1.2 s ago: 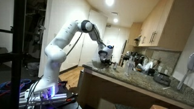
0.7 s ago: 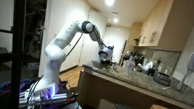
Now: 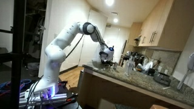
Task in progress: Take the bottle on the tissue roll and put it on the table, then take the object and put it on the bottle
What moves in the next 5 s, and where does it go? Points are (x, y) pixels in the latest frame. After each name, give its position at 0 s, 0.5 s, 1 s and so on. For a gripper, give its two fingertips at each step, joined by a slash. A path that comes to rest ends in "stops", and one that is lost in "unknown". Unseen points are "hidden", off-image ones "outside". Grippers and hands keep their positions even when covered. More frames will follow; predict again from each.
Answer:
gripper: (104, 65)/(110, 67) (107, 66)/(110, 67) (109, 66)/(109, 66) (109, 65)/(109, 65) (111, 52)/(111, 52) (110, 45)/(110, 45) (110, 48)/(110, 48) (109, 49)/(109, 49) (108, 50)/(108, 50) (107, 52)/(107, 52) (107, 53)/(107, 53)

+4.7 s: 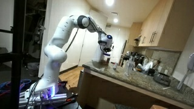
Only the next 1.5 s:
gripper: (106, 52)/(107, 52) (108, 53)/(108, 53) (107, 53)/(109, 53) (105, 41)/(111, 41)

